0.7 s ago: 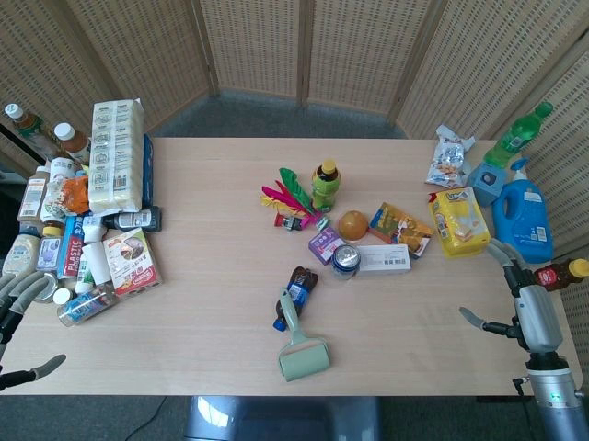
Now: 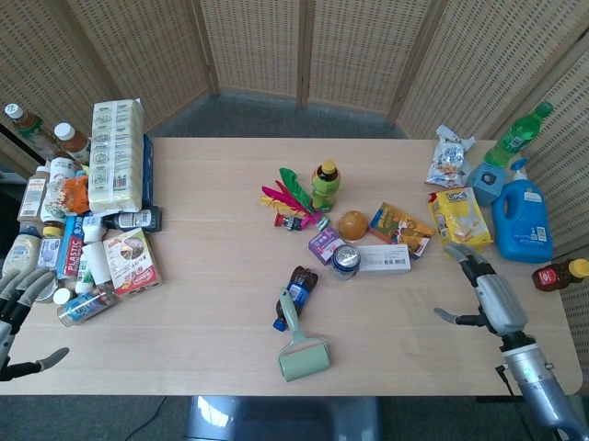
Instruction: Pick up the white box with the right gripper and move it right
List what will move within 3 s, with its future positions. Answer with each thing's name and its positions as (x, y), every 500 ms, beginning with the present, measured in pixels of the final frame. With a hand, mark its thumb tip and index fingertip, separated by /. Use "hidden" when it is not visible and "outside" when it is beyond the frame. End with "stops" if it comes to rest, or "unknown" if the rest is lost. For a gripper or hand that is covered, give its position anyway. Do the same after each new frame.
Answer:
white box: (383, 259) (383, 259) (383, 259) (383, 263) (390, 261) (399, 250) (403, 226)
right robot hand: (434, 310)/(445, 247) (396, 297)/(389, 241) (378, 293)/(372, 239) (377, 287)/(373, 241) (385, 279)/(384, 237) (393, 265)/(394, 224) (396, 243)/(400, 198)

